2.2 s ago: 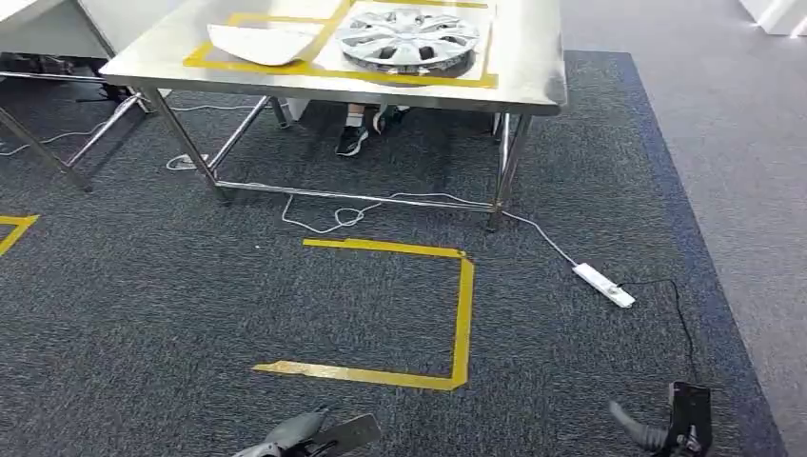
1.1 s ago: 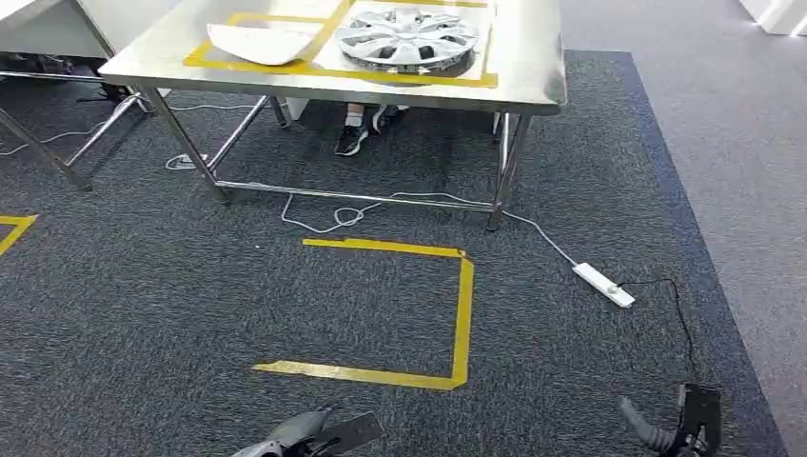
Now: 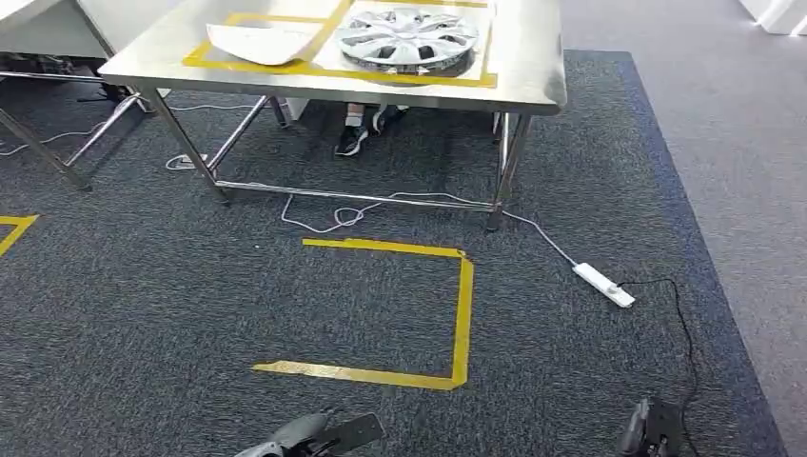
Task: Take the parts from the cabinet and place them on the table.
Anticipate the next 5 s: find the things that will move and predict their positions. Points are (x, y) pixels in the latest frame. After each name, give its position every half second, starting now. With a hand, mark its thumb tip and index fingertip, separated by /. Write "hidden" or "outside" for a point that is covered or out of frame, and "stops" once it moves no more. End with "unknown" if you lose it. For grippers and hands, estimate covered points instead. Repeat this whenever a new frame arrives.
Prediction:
left robot hand: (332, 410)/(376, 422) (331, 410)/(376, 421) (332, 411)/(377, 421) (334, 414)/(378, 424) (335, 416)/(380, 428) (337, 418)/(383, 430) (336, 419)/(381, 431) (339, 419)/(385, 432) (341, 419)/(388, 434) (345, 419)/(391, 437) (349, 420)/(395, 440)
right robot hand: (643, 403)/(657, 401) (642, 403)/(655, 401) (639, 402)/(651, 400) (636, 400)/(647, 397) stops

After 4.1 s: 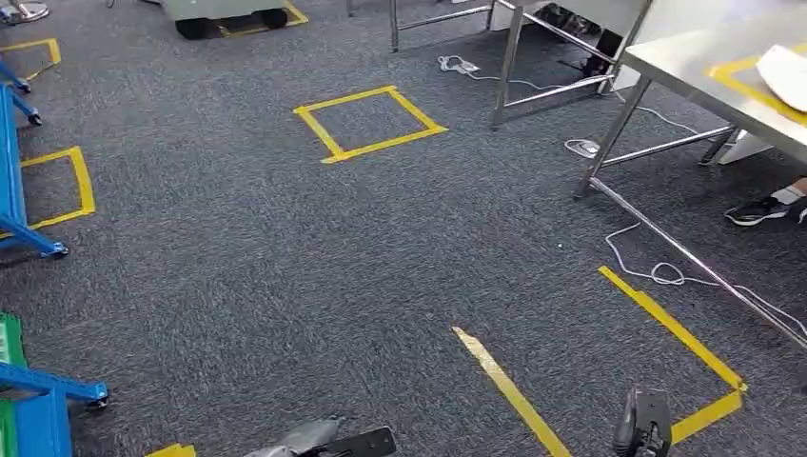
left robot hand: (342, 419)/(388, 434) (345, 420)/(392, 437) (349, 420)/(396, 440) (353, 420)/(400, 443) (356, 417)/(402, 443) (358, 416)/(403, 444) (360, 416)/(402, 444) stops

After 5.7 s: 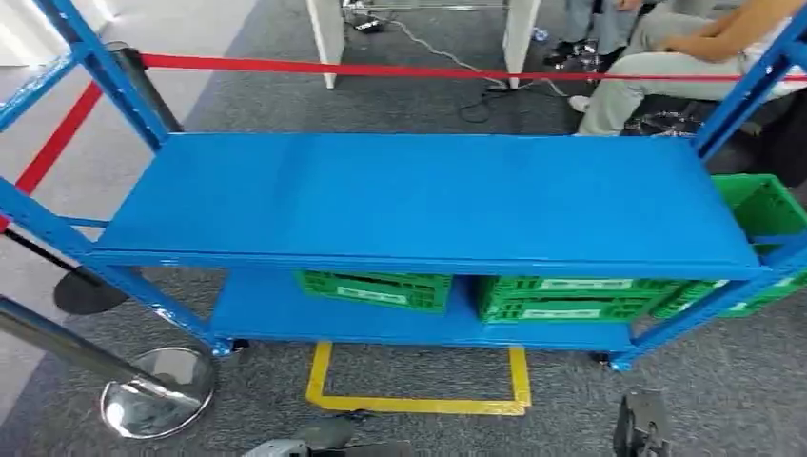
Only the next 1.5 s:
left robot hand: (367, 414)/(409, 448) (367, 414)/(406, 446) (307, 438)/(342, 444) (258, 455)/(291, 442)
right robot hand: (624, 399)/(634, 393) (614, 403)/(634, 395) (593, 424)/(608, 413) (576, 442)/(588, 427)

